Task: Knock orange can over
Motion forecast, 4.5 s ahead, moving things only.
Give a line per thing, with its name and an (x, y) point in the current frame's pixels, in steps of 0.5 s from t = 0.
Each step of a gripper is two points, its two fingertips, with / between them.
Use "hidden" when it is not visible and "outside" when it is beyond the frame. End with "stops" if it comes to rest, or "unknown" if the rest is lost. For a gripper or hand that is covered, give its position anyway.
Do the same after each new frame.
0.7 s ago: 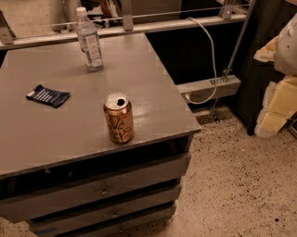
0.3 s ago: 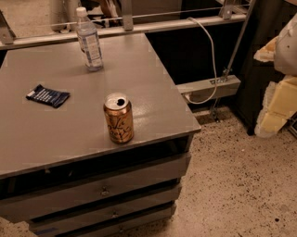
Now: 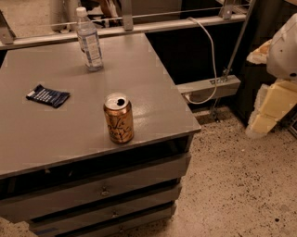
orange can: (119, 118) (119, 118) (119, 118) (119, 118) (119, 118) (118, 118) (114, 112) (112, 105) (113, 96) (114, 90)
robot gripper: (250, 135)/(248, 59) (207, 131)/(207, 64) (175, 131)/(177, 69) (153, 133)/(157, 73) (139, 133)/(144, 75) (124, 129)/(132, 74) (113, 116)/(122, 64) (108, 104)/(117, 53) (112, 99)/(121, 50) (115, 96)/(124, 47)

